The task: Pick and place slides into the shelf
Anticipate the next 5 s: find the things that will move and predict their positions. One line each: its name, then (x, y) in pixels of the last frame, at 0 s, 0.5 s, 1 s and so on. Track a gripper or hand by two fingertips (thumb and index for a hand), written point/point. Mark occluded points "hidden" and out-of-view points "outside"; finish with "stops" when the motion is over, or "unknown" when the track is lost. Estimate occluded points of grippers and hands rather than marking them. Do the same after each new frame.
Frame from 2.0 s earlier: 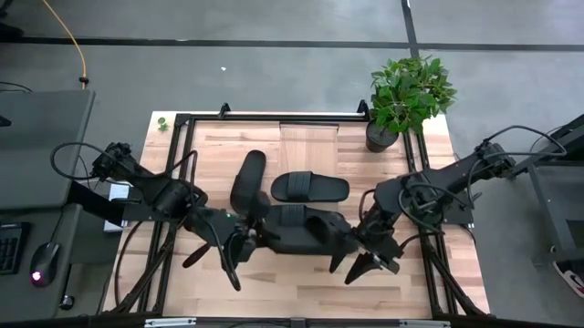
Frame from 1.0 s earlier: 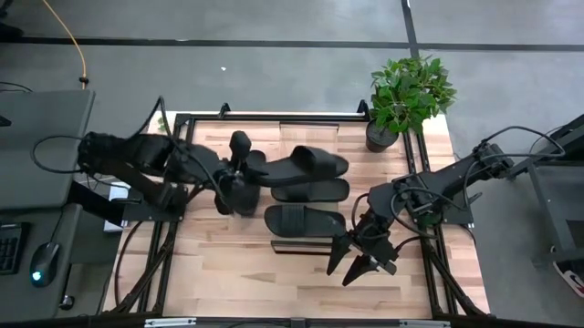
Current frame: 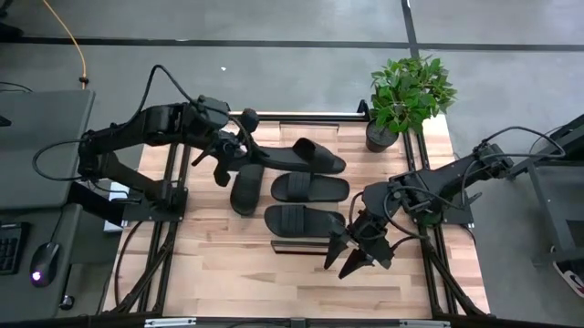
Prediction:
black slide sandal: (299, 159) (301, 160) (303, 162) (305, 161) (309, 151) (313, 141) (311, 138) (308, 134) (308, 131) stops
human hand: outside outside outside outside outside (225, 326)/(219, 323) (231, 321)/(227, 311) (232, 316)/(229, 305) (229, 316)/(229, 305) stops
robot's left gripper: (268, 156)/(265, 160) (268, 145)/(265, 152) (271, 144)/(268, 151) (275, 158)/(271, 163) (285, 137)/(283, 143) (287, 142)/(285, 148) (280, 139)/(278, 145) (278, 136)/(277, 142) (278, 136)/(276, 141) (281, 126)/(280, 132) (281, 126)/(280, 132)
robot's right gripper: (339, 277)/(326, 269) (331, 265)/(318, 255) (331, 265)/(318, 255) (330, 267)/(317, 257) (330, 267)/(317, 258) (331, 267)/(318, 258) (332, 268)/(319, 259) (328, 270)/(315, 261) (322, 267)/(309, 258) (314, 254)/(302, 243) (294, 195)/(290, 179)

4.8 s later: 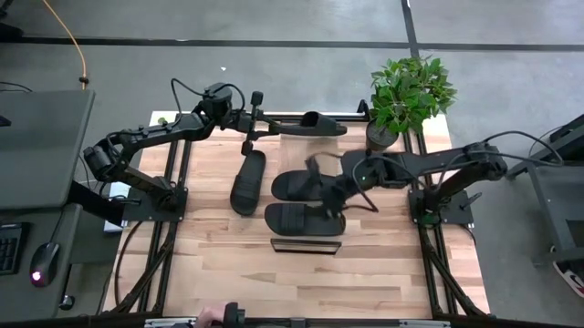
black slide sandal: (308, 127) (308, 127) (308, 127) (309, 128) (310, 132) (312, 132) (314, 132) (316, 131) (318, 129) stops
human hand: (224, 318)/(225, 307) (224, 316)/(225, 305) (225, 315)/(226, 306) (228, 313)/(228, 304) (235, 313)/(236, 302) (242, 310)/(245, 298) (250, 305)/(254, 292) (249, 301)/(253, 289) (247, 298)/(251, 286) (240, 292)/(245, 281) (227, 288)/(231, 276)
robot's left gripper: (281, 126)/(280, 133) (282, 126)/(281, 132) (282, 126)/(281, 132) (281, 128)/(280, 133) (282, 134)/(280, 140) (281, 136)/(279, 142) (286, 135)/(284, 141) (287, 131)/(285, 137) (291, 127)/(290, 132) (293, 119)/(290, 134) (291, 100)/(292, 121)
robot's right gripper: (294, 214)/(288, 199) (295, 182)/(291, 167) (296, 174)/(292, 159) (297, 178)/(292, 163) stops

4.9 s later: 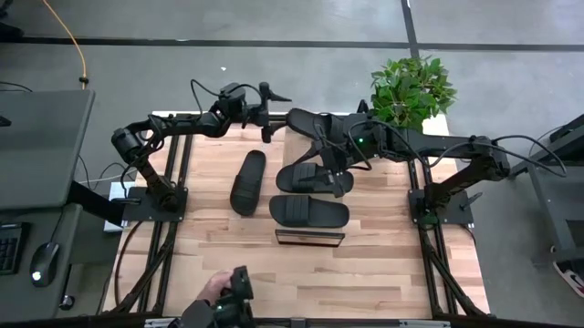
human hand: (229, 286)/(234, 273) (220, 297)/(222, 285) (208, 317)/(210, 307) outside outside outside outside outside outside outside outside
robot's left gripper: (292, 102)/(292, 122) (286, 103)/(285, 125) (274, 107)/(272, 130) (274, 126)/(267, 148) (280, 151)/(269, 172) stops
robot's right gripper: (299, 180)/(294, 165) (299, 177)/(295, 163) (313, 160)/(314, 147) (330, 153)/(332, 140) (331, 145)/(333, 133) (330, 137)/(333, 126) (327, 143)/(330, 132) (325, 149)/(327, 137) (328, 141)/(331, 129) stops

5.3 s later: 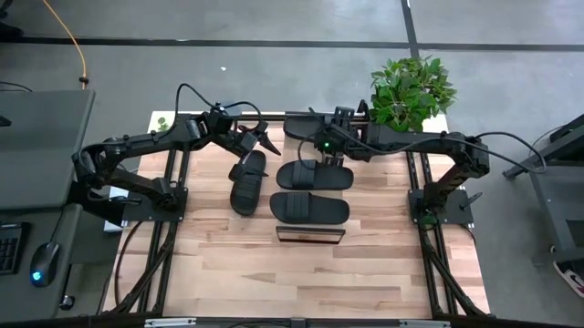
robot's right gripper: (328, 137)/(330, 126) (329, 130)/(331, 118) (325, 131)/(328, 119) (314, 152)/(316, 140) (314, 155)/(317, 143) (316, 159)/(319, 147) (315, 164)/(317, 152) (320, 160)/(322, 147) (319, 164)/(321, 151) (309, 165)/(312, 153) (316, 167)/(319, 155)

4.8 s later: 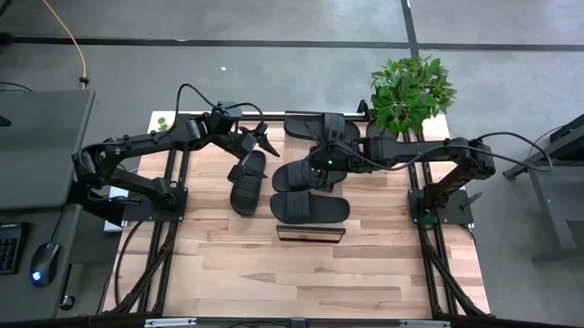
robot's left gripper: (279, 157)/(268, 177) (279, 157)/(268, 177) (279, 157)/(268, 177) (279, 157)/(268, 177) (279, 149)/(272, 170) (263, 163)/(257, 181) (248, 174)/(246, 193) (242, 177)/(243, 198) (237, 184)/(239, 204) (244, 185)/(245, 205) (241, 180)/(243, 199)
robot's right gripper: (312, 166)/(314, 154) (320, 157)/(324, 145) (327, 161)/(331, 150) (327, 170)/(329, 158) (327, 164)/(330, 151) (328, 158)/(331, 146) (327, 159)/(329, 146) (327, 161)/(329, 148) (323, 163)/(324, 151) stops

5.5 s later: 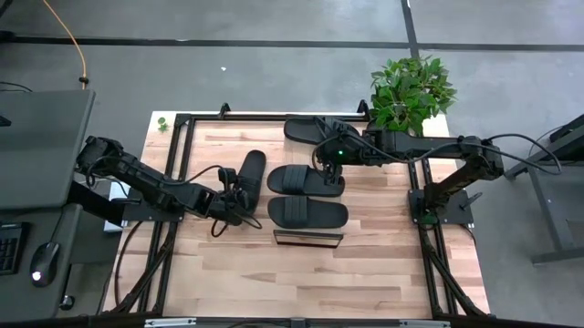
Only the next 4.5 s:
black slide sandal: (247, 183) (248, 181) (248, 179) (245, 174) (242, 166) (243, 153) (263, 151) (278, 149) (283, 152) (284, 152)
robot's left gripper: (246, 180)/(248, 199) (246, 184)/(247, 194) (247, 189)/(247, 190) (242, 179)/(242, 179) (242, 164)/(242, 164) (242, 151)/(242, 151) (258, 149)/(258, 149) (272, 150)/(272, 150) (279, 150)/(279, 150) (280, 149)/(280, 149)
robot's right gripper: (318, 161)/(320, 149) (317, 161)/(319, 149) (316, 161)/(318, 148) (316, 161)/(318, 148) (313, 159)/(314, 146) (299, 170)/(298, 156) (286, 176)/(285, 162) (283, 177)/(282, 163) (280, 179)/(280, 165) (277, 175)/(277, 166)

